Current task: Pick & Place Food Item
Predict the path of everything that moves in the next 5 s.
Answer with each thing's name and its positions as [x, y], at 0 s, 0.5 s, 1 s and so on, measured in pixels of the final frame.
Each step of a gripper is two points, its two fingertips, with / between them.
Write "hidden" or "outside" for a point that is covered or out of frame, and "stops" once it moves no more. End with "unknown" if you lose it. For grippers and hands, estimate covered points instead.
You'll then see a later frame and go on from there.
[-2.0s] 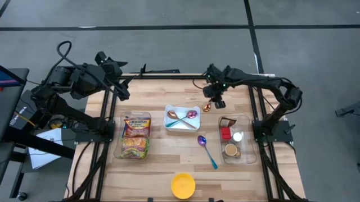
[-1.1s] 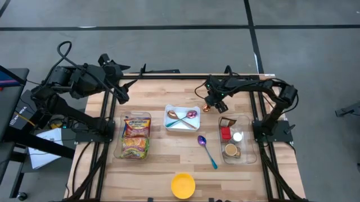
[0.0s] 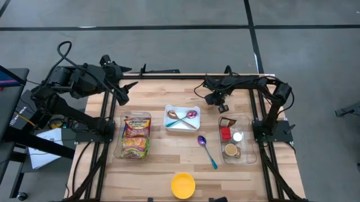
copper spoon: hidden [208, 89] [194, 96] [186, 104] [183, 109] [180, 113] [179, 110] [181, 111] [182, 113] [183, 116] [183, 118]
robot's right gripper: [215, 102]/[215, 102] [204, 89]/[204, 89] [191, 96]/[191, 96] [183, 104]/[183, 104] [177, 115]/[177, 115] [176, 114]/[176, 114] [175, 109]/[175, 109] [178, 110]/[178, 110] [178, 114]/[178, 114] [177, 114]/[177, 114] [179, 116]/[179, 116]

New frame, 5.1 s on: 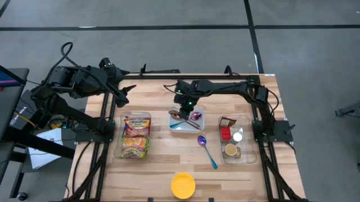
robot's left gripper: [130, 73]/[136, 85] [130, 73]/[136, 85] [130, 73]/[136, 85] [131, 75]/[137, 87] [135, 79]/[140, 91] [135, 79]/[139, 91] [135, 79]/[139, 91] [135, 79]/[139, 91] [135, 79]/[139, 91] [137, 81]/[140, 93] [145, 85]/[149, 97]
robot's right gripper: [180, 117]/[180, 117] [179, 118]/[179, 118] [176, 116]/[177, 115] [174, 115]/[174, 114] [172, 124]/[172, 123] [172, 123]/[172, 122] [172, 123]/[172, 123] [173, 120]/[173, 120] [175, 117]/[175, 117] [182, 108]/[182, 108] [211, 116]/[211, 113]

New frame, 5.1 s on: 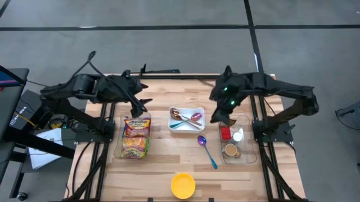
iridescent spoon: [207, 151] [207, 151] [207, 151] [207, 151] [208, 150] [209, 148] [210, 147] [210, 147] [210, 147] [205, 150] [200, 153]
robot's left gripper: [148, 87]/[151, 99] [141, 78]/[148, 89] [128, 73]/[133, 85] [126, 72]/[131, 84] [129, 73]/[134, 85] [129, 74]/[134, 86] [129, 74]/[134, 86] [130, 75]/[134, 87] [130, 76]/[134, 89] stops
robot's right gripper: [211, 121]/[212, 117] [201, 147]/[205, 142] [199, 155]/[205, 152] [200, 148]/[205, 144] [201, 151]/[205, 147] [197, 152]/[200, 149] [201, 144]/[205, 141] [205, 146]/[209, 143] [209, 148]/[212, 145] [207, 149]/[211, 146] [199, 152]/[203, 149]

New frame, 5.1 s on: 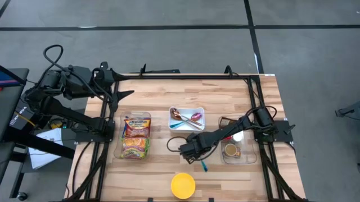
iridescent spoon: [199, 154] [197, 154] [197, 154] [197, 155] [192, 150] [185, 140] [182, 131] [185, 125] [185, 118] hidden hidden
robot's right gripper: [196, 153]/[200, 150] [194, 153]/[198, 150] [194, 153]/[198, 150] [197, 158]/[198, 157] [196, 159]/[196, 159] [183, 148]/[183, 148] [177, 128]/[177, 128] [183, 123]/[183, 123] [185, 110]/[185, 110] [189, 108]/[189, 108] [186, 107]/[186, 107]

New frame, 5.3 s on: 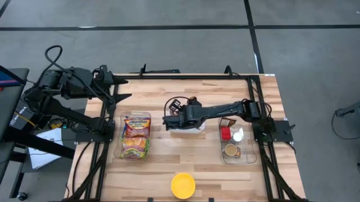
robot's left gripper: [129, 82]/[132, 94] [129, 82]/[132, 94] [129, 82]/[132, 94] [126, 79]/[130, 91] [122, 77]/[128, 86] [151, 89]/[155, 97] [165, 100]/[167, 109] [143, 113]/[143, 114] [139, 121]/[139, 121] [140, 122]/[140, 122] [141, 124]/[141, 124]
robot's right gripper: [184, 108]/[185, 108] [182, 110]/[185, 113] [181, 107]/[186, 110] [196, 101]/[202, 100] [235, 88]/[240, 83] [234, 102]/[237, 97] [223, 117]/[223, 113] [222, 112]/[222, 109] [222, 110]/[223, 107] [217, 111]/[219, 108] [215, 113]/[217, 109]

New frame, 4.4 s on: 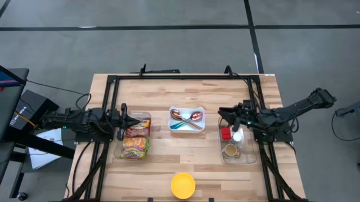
robot's right gripper: [219, 111]/[220, 108] [216, 112]/[217, 109] [208, 113]/[209, 109] [199, 110]/[200, 105] [204, 124]/[203, 118] [214, 127]/[213, 122] [220, 121]/[218, 115] [227, 123]/[225, 118] stops

